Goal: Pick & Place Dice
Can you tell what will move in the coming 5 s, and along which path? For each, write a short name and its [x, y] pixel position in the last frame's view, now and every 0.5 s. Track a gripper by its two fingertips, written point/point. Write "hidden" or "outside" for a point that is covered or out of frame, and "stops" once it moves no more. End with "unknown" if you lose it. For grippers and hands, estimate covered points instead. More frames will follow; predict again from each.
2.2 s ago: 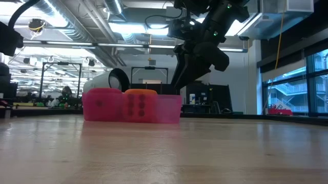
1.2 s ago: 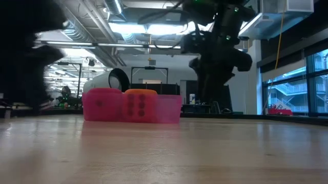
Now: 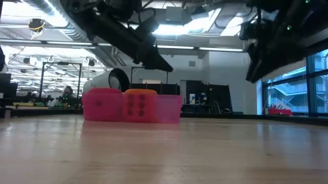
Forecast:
orange die: [140, 105] [143, 103] [143, 104] [141, 105] [134, 105] stops
robot's left gripper: [171, 70]/[172, 70] [164, 96]/[165, 97] [165, 95]/[167, 96] [168, 88]/[169, 89] [153, 95]/[153, 95] [154, 81]/[154, 81] [133, 25]/[133, 25] [106, 23]/[106, 23] [98, 22]/[98, 21] [87, 17]/[87, 17] [81, 20]/[81, 20]
robot's right gripper: [254, 85]/[249, 83] [236, 70]/[232, 68] [236, 70]/[232, 68] [236, 70]/[232, 68] [236, 70]/[233, 68] [235, 69]/[231, 67] [234, 29]/[228, 31] [234, 27]/[229, 30] [231, 30]/[231, 30] [255, 24]/[255, 24] [266, 25]/[266, 25]

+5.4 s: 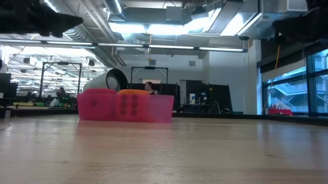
robot's left gripper: [83, 21]/[83, 21] [83, 24]/[83, 24] [83, 26]/[83, 26] [82, 40]/[82, 40] [82, 42]/[82, 42] stops
robot's right gripper: [275, 22]/[275, 23] [274, 27]/[274, 27] stops

